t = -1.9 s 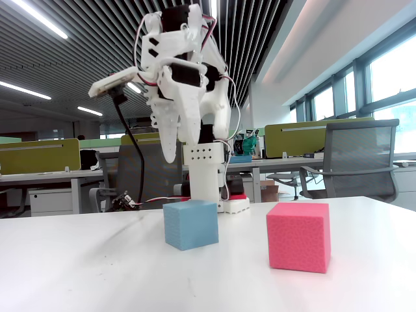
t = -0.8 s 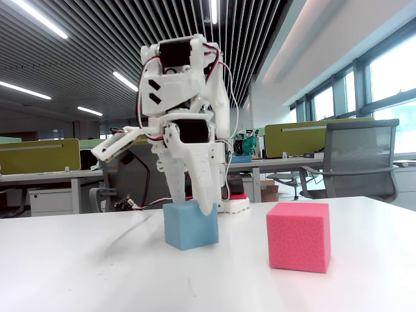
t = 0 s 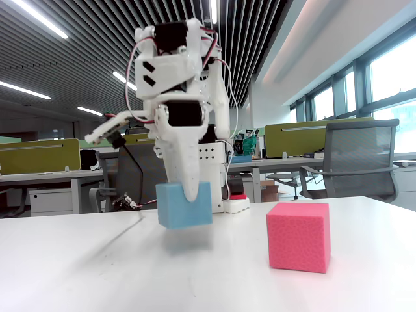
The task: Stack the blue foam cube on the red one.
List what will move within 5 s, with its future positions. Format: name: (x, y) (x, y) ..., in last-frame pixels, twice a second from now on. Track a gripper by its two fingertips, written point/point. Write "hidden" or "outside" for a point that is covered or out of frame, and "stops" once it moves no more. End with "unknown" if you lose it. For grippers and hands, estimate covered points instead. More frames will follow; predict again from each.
blue foam cube: (184, 205) (197, 121) (244, 140) (291, 159) (293, 170) (291, 180) (291, 185) stops
white robot gripper: (178, 197)/(191, 201) (188, 117)/(204, 110) (230, 136)/(257, 131) (272, 154)/(310, 151) (273, 156)/(314, 151) (271, 157)/(315, 150) (259, 139)/(293, 119) (246, 130)/(263, 99) (245, 163)/(258, 135) (243, 173)/(254, 146) (242, 180)/(252, 152)

